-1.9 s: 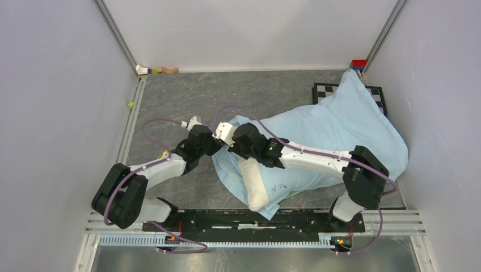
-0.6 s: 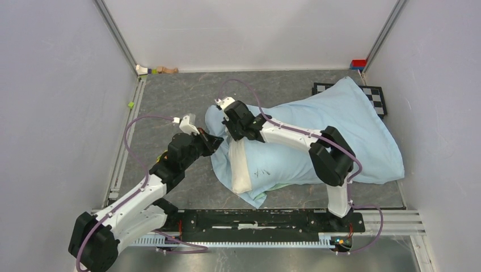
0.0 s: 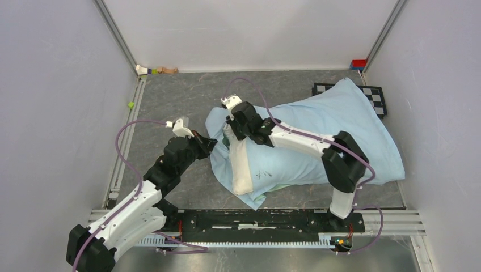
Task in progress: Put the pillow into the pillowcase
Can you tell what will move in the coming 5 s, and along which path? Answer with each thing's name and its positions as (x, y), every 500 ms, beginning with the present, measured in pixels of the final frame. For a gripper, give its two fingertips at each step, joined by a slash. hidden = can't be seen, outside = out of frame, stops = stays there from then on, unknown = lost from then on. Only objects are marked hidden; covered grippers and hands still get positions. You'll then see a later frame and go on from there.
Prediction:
white pillow: (308, 147) (309, 147) (307, 146) (307, 145) (307, 144) (307, 143) (308, 141) (307, 136) stops
robot's left gripper: (215, 140)/(215, 140) (216, 138)/(216, 138) (217, 133)/(217, 133) (217, 136)/(217, 136) (220, 146)/(220, 146) (220, 132)/(220, 132) (218, 132)/(218, 132) (216, 146)/(222, 143) (221, 156)/(229, 152) (228, 149)/(229, 149) (221, 147)/(221, 147)
robot's right gripper: (235, 130)/(238, 128) (230, 124)/(235, 120) (232, 126)/(239, 122) (229, 124)/(242, 118) (223, 121)/(238, 112) (226, 171)/(236, 150) (237, 166)/(238, 159) (237, 138)/(237, 138) (234, 143)/(234, 143) (236, 142)/(236, 142) (243, 138)/(243, 138)

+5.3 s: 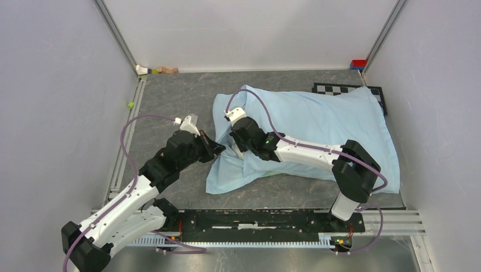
robot's left gripper: (225, 147)/(225, 147) (226, 145)/(226, 145) (227, 136)/(227, 136) (219, 153)/(228, 150) (218, 129)/(228, 127) (216, 135)/(227, 133) (217, 129)/(217, 129) (227, 109)/(227, 109) (252, 129)/(252, 129) (251, 124)/(257, 122) (237, 141)/(249, 141)
robot's right gripper: (240, 139)/(240, 139) (230, 130)/(244, 121) (238, 142)/(253, 133) (244, 130)/(248, 128) (242, 133)/(248, 129) (249, 130)/(249, 130) (250, 131)/(250, 131) (250, 131)/(250, 131) (258, 121)/(258, 121) (256, 125)/(256, 125) (268, 141)/(268, 141)

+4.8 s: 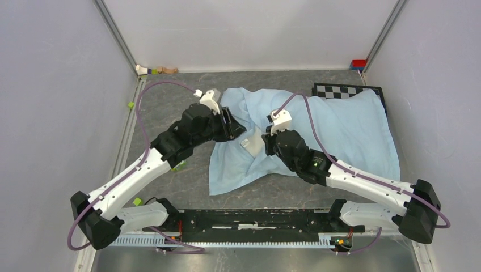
robot's left gripper: (236, 130)/(246, 129) (238, 146)/(246, 146) (255, 148)/(255, 148) (254, 168)/(259, 168) (243, 146)/(251, 146) (248, 140)/(256, 140) (257, 126)/(257, 126) (264, 139)/(264, 139) (259, 139)/(267, 136) (245, 146)/(254, 144) (226, 145)/(237, 142)
robot's right gripper: (263, 135)/(263, 135) (267, 139)/(267, 139) (262, 141)/(262, 141) (260, 134)/(260, 134) (258, 134)/(258, 134) (258, 136)/(258, 136) (254, 136)/(254, 136) (248, 132)/(248, 132) (245, 133)/(245, 133) (244, 135)/(244, 135) (242, 134)/(242, 134)

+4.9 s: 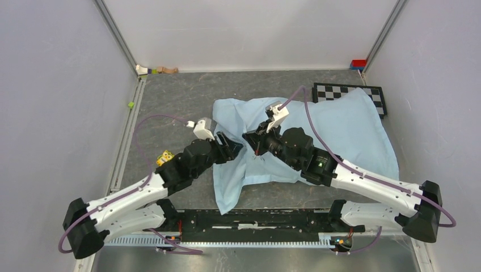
light blue pillowcase: (306, 144) (297, 146) (292, 148) (291, 148) (291, 149) (291, 149) (290, 149) (290, 148) (286, 146) stops
robot's left gripper: (231, 147)/(242, 144) (205, 144)/(218, 140) (217, 139)/(231, 135) (229, 157)/(229, 157) (222, 169)/(226, 168) (213, 127)/(228, 123) (226, 114)/(235, 110) (230, 105)/(230, 105) (209, 94)/(224, 86) (202, 89)/(221, 83) (196, 107)/(216, 105)
robot's right gripper: (243, 134)/(243, 134) (221, 143)/(224, 141) (231, 132)/(251, 121) (272, 117)/(294, 112) (277, 125)/(297, 121) (274, 122)/(295, 117) (272, 124)/(293, 117) (272, 125)/(293, 118) (274, 125)/(295, 118) (277, 121)/(299, 114) (278, 116)/(301, 110)

